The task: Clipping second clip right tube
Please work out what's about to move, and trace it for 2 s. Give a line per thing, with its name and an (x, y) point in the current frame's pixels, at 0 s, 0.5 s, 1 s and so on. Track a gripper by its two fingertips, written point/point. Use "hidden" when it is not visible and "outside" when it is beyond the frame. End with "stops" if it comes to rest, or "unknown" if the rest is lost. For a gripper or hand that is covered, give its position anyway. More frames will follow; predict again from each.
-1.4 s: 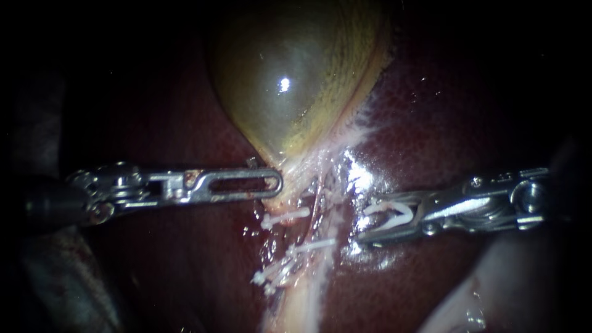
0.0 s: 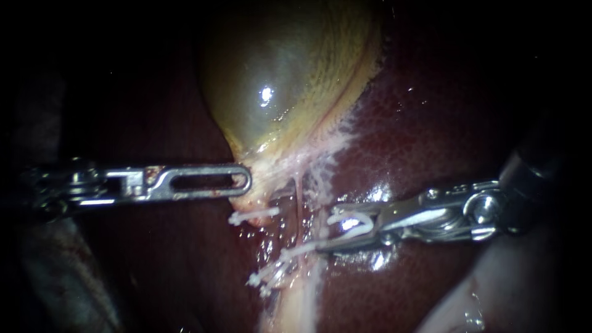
white surgical clip: (350, 226) (328, 231) (314, 235) (303, 237) (296, 236)
right gripper: (330, 210)/(316, 247) (310, 217)/(298, 253) (298, 222)/(285, 255) (289, 225)/(276, 254) (282, 227)/(271, 247)

